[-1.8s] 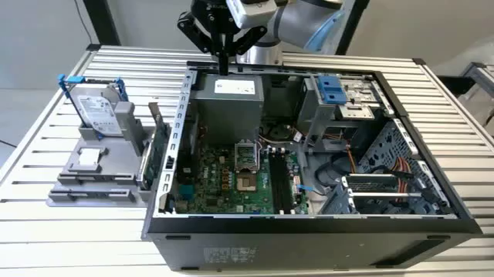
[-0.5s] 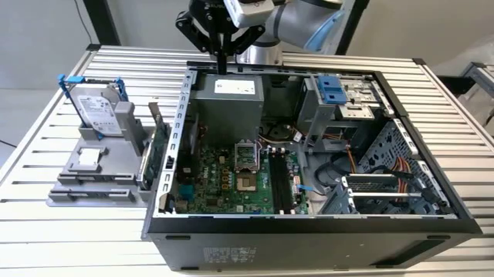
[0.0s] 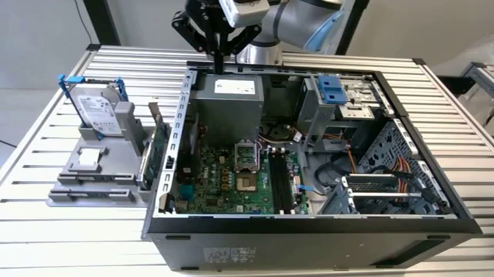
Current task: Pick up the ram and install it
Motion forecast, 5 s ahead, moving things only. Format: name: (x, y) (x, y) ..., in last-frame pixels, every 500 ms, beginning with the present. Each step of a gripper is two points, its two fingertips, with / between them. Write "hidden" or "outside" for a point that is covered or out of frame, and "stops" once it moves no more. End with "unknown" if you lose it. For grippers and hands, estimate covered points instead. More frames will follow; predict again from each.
gripper: (220, 72)/(220, 72) (215, 71)/(215, 71) (211, 71)/(211, 71) (206, 71)/(206, 71) (201, 71)/(201, 71) (195, 71)/(195, 71) (190, 71)/(190, 71) (184, 70)/(184, 70) (179, 70)/(179, 70) (174, 70)/(174, 70) (169, 70)/(169, 70)

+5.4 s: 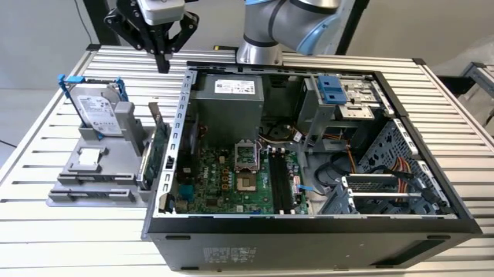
gripper: (165, 70)/(165, 70) (160, 70)/(160, 70) (154, 70)/(154, 70) (148, 69)/(148, 69) (142, 69)/(142, 69) (136, 69)/(136, 69) (130, 69)/(130, 69) (124, 69)/(124, 69) (118, 68)/(118, 68) (113, 68)/(113, 68) (107, 68)/(107, 68)

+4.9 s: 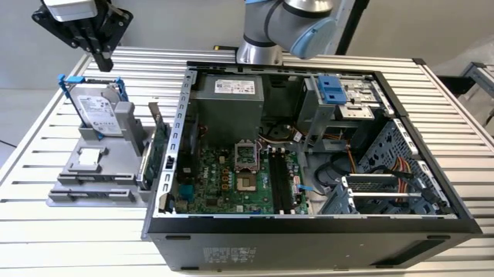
gripper: (108, 68)/(108, 68) (103, 68)/(103, 68) (97, 68)/(97, 68) (91, 68)/(91, 68) (86, 67)/(86, 67) (81, 67)/(81, 67) (76, 67)/(76, 67) stops

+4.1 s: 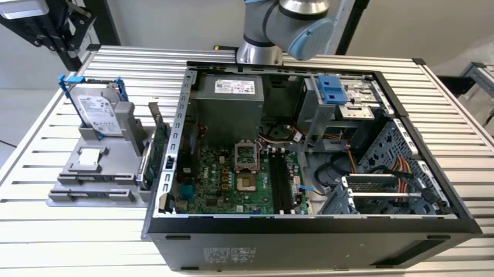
gripper: (75, 67)/(75, 67) (75, 68)/(75, 68) (74, 69)/(74, 69) (72, 71)/(72, 71) (71, 74)/(71, 74) (69, 77)/(69, 77) (67, 79)/(67, 79) (65, 82)/(65, 82) (63, 85)/(63, 85) (61, 88)/(61, 88) (59, 91)/(59, 91)

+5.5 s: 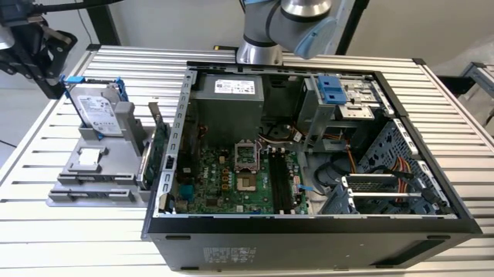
gripper: (58, 94)/(58, 94) (56, 97)/(56, 97) (53, 101)/(53, 101) (51, 104)/(51, 104) (49, 107)/(49, 107) (48, 110)/(48, 110) stops

